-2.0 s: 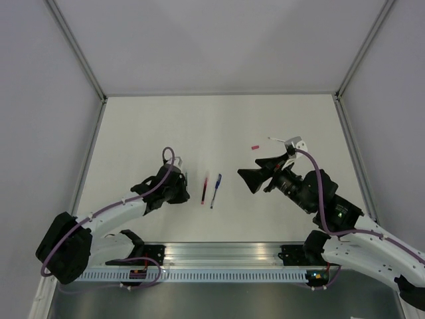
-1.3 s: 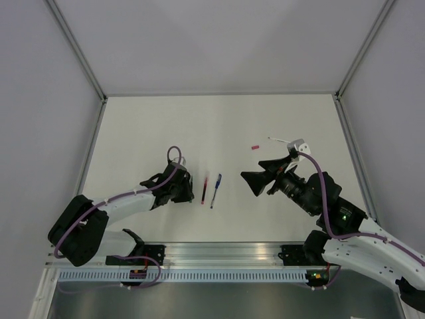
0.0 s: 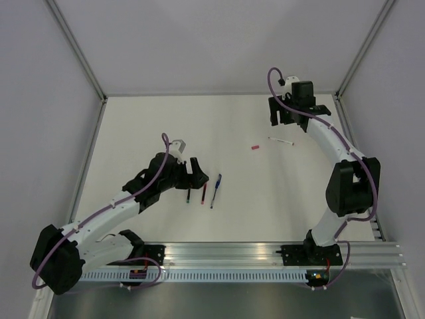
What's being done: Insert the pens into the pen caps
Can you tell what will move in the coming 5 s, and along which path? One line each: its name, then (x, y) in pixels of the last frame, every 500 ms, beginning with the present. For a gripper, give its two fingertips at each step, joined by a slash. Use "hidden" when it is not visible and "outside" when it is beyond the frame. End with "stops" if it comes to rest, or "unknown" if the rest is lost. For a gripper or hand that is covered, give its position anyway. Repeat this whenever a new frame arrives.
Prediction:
white marker with red tip: (281, 141) (281, 141) (281, 142) (282, 150) (282, 158) (258, 154) (249, 159) (248, 160) (243, 158) (207, 164) (185, 165)
robot's left gripper: (190, 177)/(208, 178) (185, 173)/(201, 175) (185, 174)/(202, 176) (185, 173)/(201, 175) (198, 177)/(212, 181) (220, 173)/(227, 180) (243, 167)/(246, 175) (255, 177)/(256, 179) (251, 177)/(252, 177) (217, 177)/(218, 178) (195, 174)/(197, 175)
robot's right gripper: (272, 120)/(290, 116) (270, 141)/(284, 136) (272, 143)/(285, 137) (280, 142)/(280, 142) (282, 156)/(282, 156) (259, 147)/(259, 147) (248, 156)/(248, 156) (249, 156)/(249, 156) (246, 158)/(254, 155) (247, 119)/(262, 114) (251, 126)/(264, 132)

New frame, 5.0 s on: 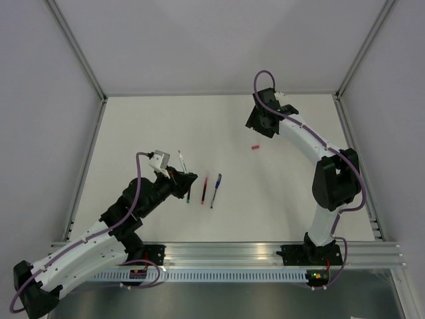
white marker with red tip: (183, 165) (180, 165) (178, 165) (178, 165) (177, 165) (193, 172) (210, 183) (213, 186) (208, 192) stops
red pen cap: (255, 148) (255, 148) (255, 148) (255, 148) (255, 148) (261, 144) (246, 140) (224, 145) (213, 159) (206, 164) (205, 167)
robot's left gripper: (195, 174)/(196, 174) (190, 173)/(192, 173) (190, 173)/(192, 173) (189, 173)/(191, 174) (188, 173)/(190, 173) (200, 178)/(201, 179) (220, 196)/(220, 197) (222, 198)/(222, 200) (219, 205)/(219, 207) stops
robot's right gripper: (251, 126)/(264, 133) (253, 133)/(261, 141) (254, 139)/(260, 145) (256, 144)/(261, 149) (258, 147)/(260, 149) (263, 148)/(263, 148) (252, 134)/(252, 134) (225, 139)/(225, 139) (213, 155)/(213, 155) (206, 161)/(206, 161) (205, 164)/(205, 164)

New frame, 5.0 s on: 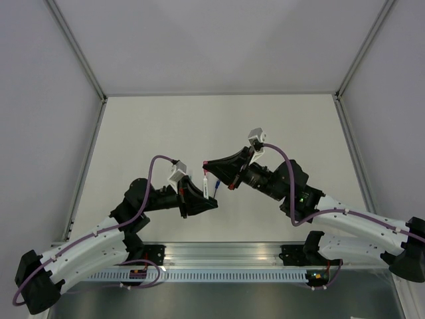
red pen cap: (205, 167) (206, 167) (207, 164) (204, 165) (204, 165) (203, 166) (203, 167) (202, 168) (201, 169) (200, 172) (199, 174)
robot's right gripper: (205, 163)/(205, 163) (206, 164)/(206, 164) (208, 161)/(208, 161) (204, 162)/(204, 162) (204, 162)/(204, 162) (204, 162)/(204, 162) (203, 163)/(203, 163) (202, 164)/(202, 164) (202, 164)/(202, 164) (200, 168)/(200, 168) (199, 172)/(199, 172)

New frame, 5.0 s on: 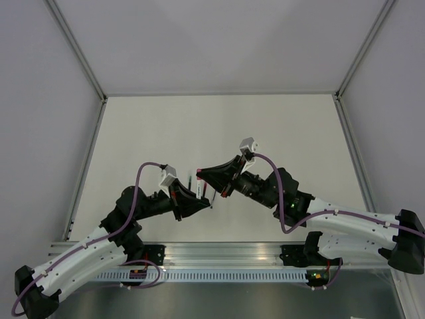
white marker with red tip: (199, 191) (199, 191) (199, 195) (199, 196) (200, 196) (200, 197) (199, 198) stops
red pen cap: (199, 174) (198, 175) (198, 179) (198, 180) (199, 181) (199, 181) (199, 183) stops
robot's left gripper: (209, 200)/(210, 202) (211, 201)/(211, 203) (212, 205)/(212, 207) (212, 206)/(212, 208) (212, 206)/(212, 208) (212, 206)/(212, 209) stops
robot's right gripper: (199, 172)/(199, 172) (195, 180)/(198, 174) (191, 187)/(198, 171) (192, 178)/(198, 162) (190, 175)/(193, 167) (190, 173)/(191, 171) (189, 175)/(190, 173) (190, 177)/(191, 175) (191, 178)/(192, 177) stops

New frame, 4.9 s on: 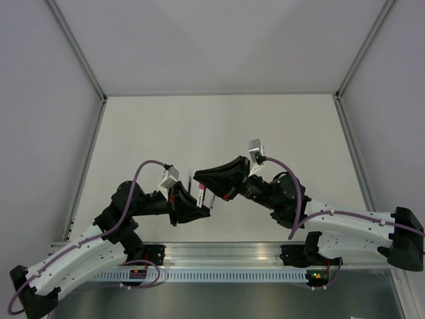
white marker with red tip: (200, 200) (197, 204) (194, 208) (191, 212) (193, 202) (190, 193) (187, 188) (181, 186) (173, 188) stops
red pen cap: (202, 183) (198, 189) (199, 196) (195, 200) (198, 193) (197, 184) (192, 178) (185, 175) (175, 177) stops
robot's left gripper: (210, 209)/(210, 210) (208, 211)/(208, 213) (205, 212)/(205, 214) (205, 212)/(205, 214) (205, 202)/(205, 204) (206, 193)/(206, 195) (204, 183)/(204, 186) (198, 179)/(198, 181) (189, 181)/(189, 183) stops
robot's right gripper: (194, 177)/(194, 176) (189, 185)/(189, 183) (190, 193)/(190, 191) (187, 197)/(186, 195) (192, 192)/(192, 190) (190, 197)/(195, 184) (198, 208)/(204, 191) (186, 214)/(191, 196) (169, 209)/(173, 197) (164, 207)/(167, 198) (170, 203)/(170, 202)

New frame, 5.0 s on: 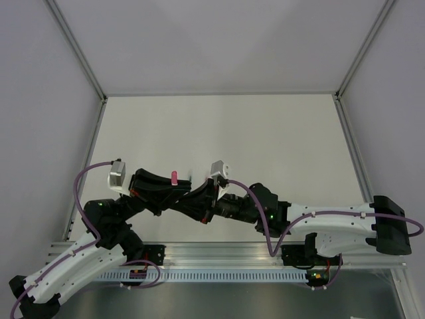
white marker with red tip: (175, 188) (175, 188) (175, 187) (176, 188) (178, 192) (188, 198) (190, 203) stops
red pen cap: (174, 178) (173, 178) (173, 177) (174, 178) (176, 181) (186, 187) (187, 192) (186, 195) stops
robot's left gripper: (190, 181)/(190, 184) (191, 182)/(191, 184) (190, 180)/(190, 182) (191, 181)/(191, 184) (192, 182)/(192, 191) (191, 178)/(190, 203) (196, 172)/(197, 195) (195, 188)/(195, 188) (194, 190)/(194, 190) (193, 187)/(193, 187) (190, 190)/(190, 190)
robot's right gripper: (170, 203)/(171, 202) (174, 208)/(177, 197) (166, 208)/(169, 198) (162, 208)/(164, 200) (164, 206)/(164, 203) (175, 210)/(175, 207) (178, 217)/(178, 215) (177, 219)/(178, 216) (178, 218)/(178, 216) (180, 213)/(180, 210) (181, 217)/(181, 214)

